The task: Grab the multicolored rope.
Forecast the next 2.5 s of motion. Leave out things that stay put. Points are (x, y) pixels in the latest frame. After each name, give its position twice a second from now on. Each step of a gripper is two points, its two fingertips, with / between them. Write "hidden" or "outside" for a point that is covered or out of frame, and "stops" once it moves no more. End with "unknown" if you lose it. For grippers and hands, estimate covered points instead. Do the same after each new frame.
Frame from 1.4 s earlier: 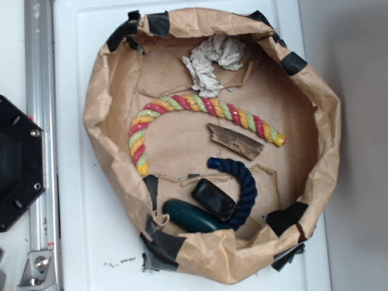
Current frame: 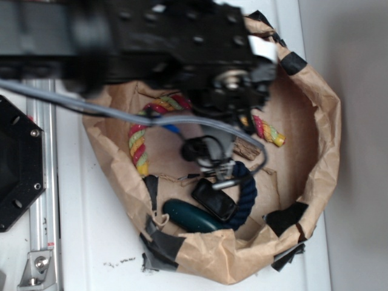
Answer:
multicolored rope: (194, 112) (194, 112) (194, 112) (193, 113) (189, 110) (184, 108)
brown wood piece: (235, 141) (235, 141) (238, 144) (219, 137) (199, 141) (183, 147)
black robot gripper: (195, 118)/(233, 112) (239, 128)/(276, 123) (263, 139)/(296, 132) (252, 132)/(280, 130) (235, 128)/(260, 125) (219, 126)/(242, 121)

